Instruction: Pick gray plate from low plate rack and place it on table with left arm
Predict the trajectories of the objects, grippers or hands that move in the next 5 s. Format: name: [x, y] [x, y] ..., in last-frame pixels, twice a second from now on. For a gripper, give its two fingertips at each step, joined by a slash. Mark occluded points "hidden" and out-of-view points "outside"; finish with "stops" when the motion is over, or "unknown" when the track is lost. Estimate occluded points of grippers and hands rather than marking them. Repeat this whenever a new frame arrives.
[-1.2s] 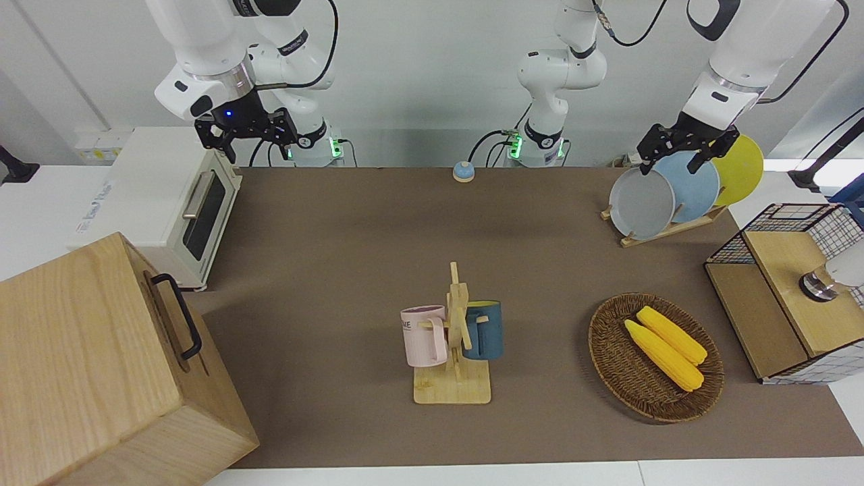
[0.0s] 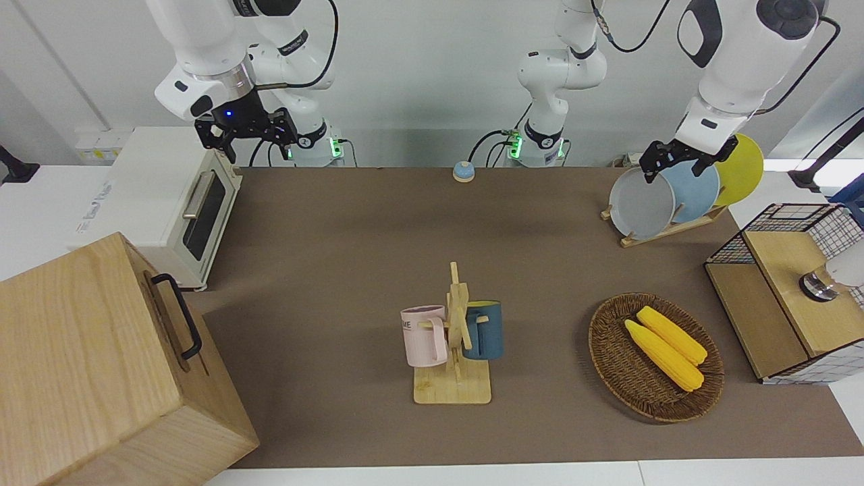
gray plate: [643, 203] [643, 203] [643, 203] [643, 203] [642, 203] [642, 203] [644, 201] [652, 194] [656, 191] [623, 206] [593, 228]
right gripper: [648, 181]/[695, 175] [654, 184]/[699, 174] [645, 188]/[687, 179] [636, 201]/[676, 190] [643, 199]/[671, 191] [650, 197]/[665, 192] [657, 194]/[664, 191] [664, 186]/[671, 183] [667, 181]/[674, 179] [638, 193]/[644, 191] [609, 212]/[614, 213]

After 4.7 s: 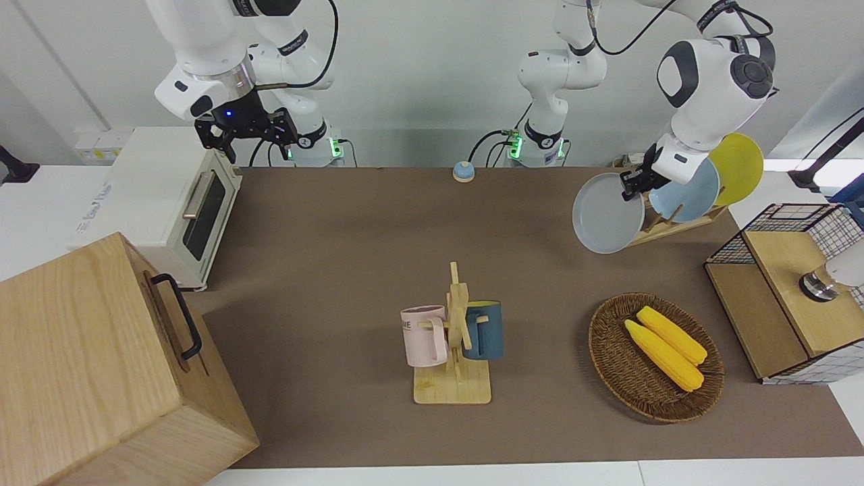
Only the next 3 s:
gray plate: [607, 213] [581, 240] [569, 247] [565, 245] [558, 251] stops
right gripper: [625, 198]/[630, 197] [596, 223]/[601, 225] [583, 229]/[587, 232] [579, 227]/[584, 229] [571, 226]/[590, 227] [580, 218]/[611, 217] [607, 203]/[646, 198]

